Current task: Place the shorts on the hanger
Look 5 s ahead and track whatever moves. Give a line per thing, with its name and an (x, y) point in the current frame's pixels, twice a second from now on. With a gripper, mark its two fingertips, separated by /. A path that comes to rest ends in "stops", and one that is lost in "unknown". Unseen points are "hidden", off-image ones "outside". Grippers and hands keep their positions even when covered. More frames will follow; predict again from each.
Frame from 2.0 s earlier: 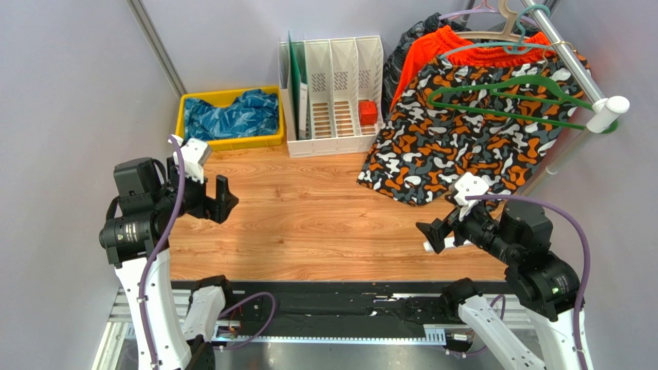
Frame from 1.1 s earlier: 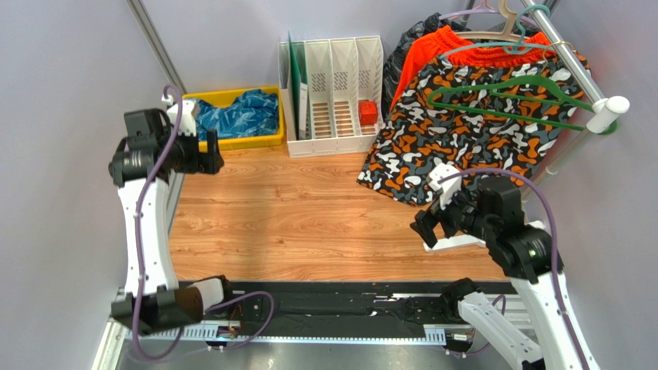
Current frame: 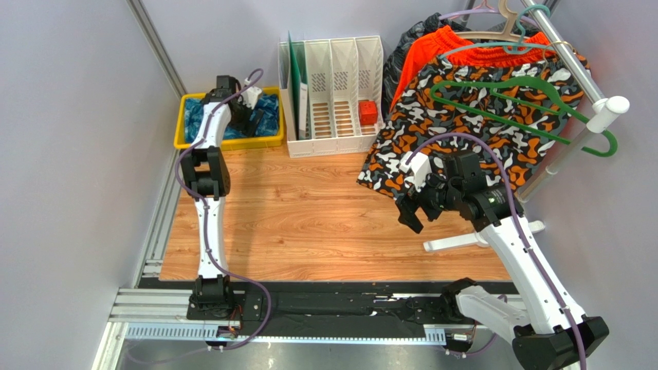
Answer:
blue patterned shorts: (232, 115) (238, 114) (233, 96) (254, 127) (306, 199) (314, 208) (317, 208) (324, 204) (302, 174) (307, 139) (301, 129)
left gripper: (248, 135)/(259, 115) (234, 115)/(238, 111) (203, 71)/(207, 67) (238, 93)/(243, 85) (318, 180)/(325, 174) (286, 222)/(302, 202) (284, 230)/(298, 219) (293, 175)/(299, 170) (294, 112)/(298, 106) (283, 73)/(287, 66) (277, 67)/(281, 60)
right gripper: (398, 217)/(418, 232) (399, 215)/(420, 230) (399, 209)/(421, 226) (399, 206)/(423, 225) (399, 215)/(425, 234) (392, 221)/(417, 239) (384, 219)/(409, 235) (384, 217)/(410, 234) (376, 206)/(402, 225) (344, 215)/(370, 231) (302, 185)/(316, 203)

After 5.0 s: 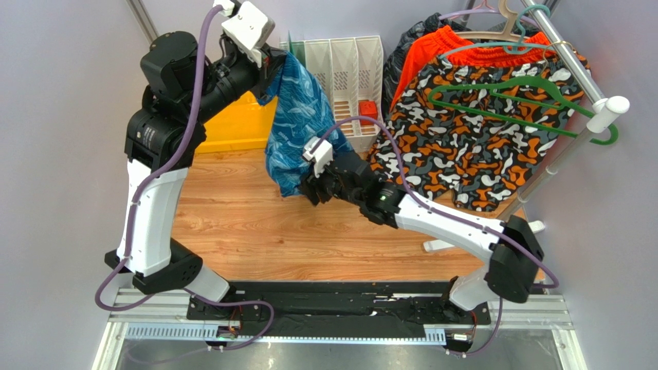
blue patterned shorts: (301, 128) (312, 162) (356, 211) (298, 220) (298, 220) (298, 221) (299, 222) (301, 223) (302, 222) (319, 185) (334, 193)
left gripper: (278, 66)/(282, 59) (270, 113)/(274, 106) (265, 177)/(270, 172) (228, 203)/(238, 199) (263, 205)/(279, 198) (277, 209)/(292, 207) (257, 219)/(274, 211) (254, 224)/(273, 212) (272, 201)/(281, 196) (263, 162)/(266, 158) (271, 168)/(273, 164)
right gripper: (300, 187)/(315, 205) (343, 159)/(348, 172) (377, 157)/(381, 162) (308, 200)/(328, 209) (361, 218)/(376, 232) (363, 225)/(375, 234) (374, 226)/(380, 230) (379, 219)/(384, 224) (385, 211)/(390, 216) (416, 141)/(420, 147) (433, 138)/(436, 144)

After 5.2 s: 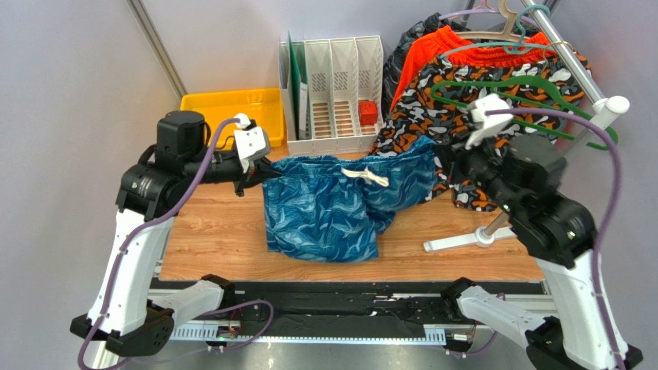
blue patterned shorts: (337, 202) (334, 214) (335, 226) stops
green hanger: (525, 109) (525, 109) (525, 109) (525, 109) (525, 109) (525, 109) (526, 107) (526, 104) (494, 101) (446, 144) (409, 194)
left gripper: (277, 176)/(279, 172) (269, 185)/(276, 179) (262, 232)/(280, 222) (254, 225)/(279, 210) (275, 207)/(283, 180) (291, 202)/(280, 166) (290, 204)/(279, 168) (290, 204)/(279, 170) (291, 202)/(280, 168) (291, 204)/(282, 170) (294, 220)/(288, 185)
right gripper: (435, 148)/(438, 154) (397, 173)/(403, 182) (380, 206)/(393, 218) (408, 185)/(426, 206) (436, 117)/(457, 134) (438, 73)/(461, 80) (444, 74)/(462, 79) (452, 83)/(460, 81) (428, 86)/(435, 84) (387, 142)/(393, 140) (368, 196)/(375, 200)

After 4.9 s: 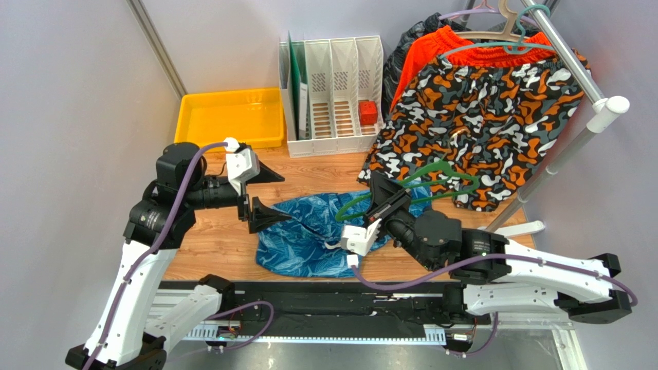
green hanger: (413, 191) (394, 201) (385, 199) (384, 202) (364, 206) (360, 230) (362, 245) (369, 236) (379, 219) (396, 218) (390, 232)
left gripper: (291, 216)/(285, 179) (302, 235)/(299, 204) (314, 231)/(311, 211) (314, 223)/(315, 218) (298, 219)/(301, 214) (289, 234)/(292, 230) (288, 240)/(291, 236) (283, 234)/(290, 229) (274, 223)/(288, 218) (270, 223)/(287, 221) (273, 228)/(282, 226)
right gripper: (374, 192)/(380, 196) (350, 206)/(356, 210) (338, 205)/(344, 209) (343, 203)/(353, 199) (368, 213)/(384, 183) (402, 242)/(420, 207) (384, 252)/(392, 226) (384, 235)/(392, 224) (390, 214)/(397, 216) (388, 209)/(394, 214) (385, 220)/(391, 225)

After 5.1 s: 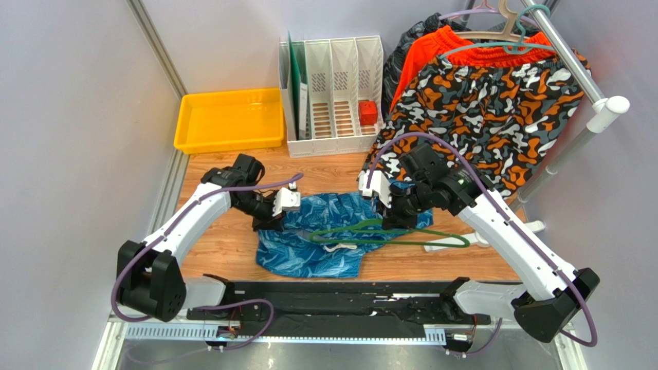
green hanger: (389, 235) (384, 238) (381, 237) (379, 235) (375, 230) (356, 227) (344, 225) (339, 222) (333, 207) (326, 191) (325, 186)
left gripper: (273, 229)/(281, 227) (271, 236)/(278, 233) (272, 235)/(279, 231) (273, 231)/(281, 227) (273, 227)/(281, 224) (276, 222)/(283, 219) (278, 223)/(285, 219) (279, 224)/(287, 219) (279, 217)/(286, 214) (281, 212)/(286, 210) (282, 209)/(287, 207)
right gripper: (385, 223)/(391, 227) (380, 226)/(386, 230) (377, 226)/(383, 230) (375, 223)/(381, 227) (371, 219)/(378, 223) (357, 216)/(363, 221) (348, 215)/(354, 219) (342, 212)/(349, 216) (357, 223)/(376, 234) (365, 248)/(390, 260) (353, 257)/(368, 264)

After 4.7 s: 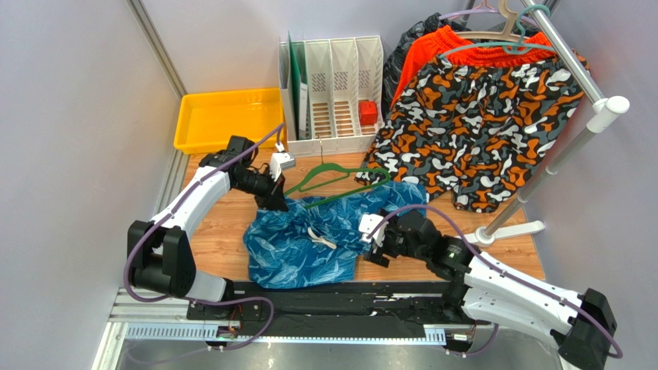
green hanger: (325, 187) (325, 185) (323, 182) (318, 180) (313, 188) (309, 195) (311, 194) (315, 188) (322, 193) (326, 217) (328, 224)
left gripper: (282, 211)/(287, 209) (282, 209)/(287, 207) (280, 208)/(285, 205) (276, 206)/(281, 204) (264, 216)/(269, 213) (254, 220)/(260, 217) (255, 213)/(261, 210) (262, 209)/(269, 206) (270, 213)/(276, 210) (276, 223)/(283, 219) (279, 224)/(286, 219)
right gripper: (364, 256)/(387, 266) (347, 258)/(358, 263) (347, 236)/(352, 240) (358, 200)/(363, 204) (377, 195)/(382, 199) (386, 188)/(391, 193) (382, 181)/(387, 185) (380, 177)/(391, 188) (382, 177)/(395, 203) (354, 185)/(368, 204) (327, 200)/(341, 213)

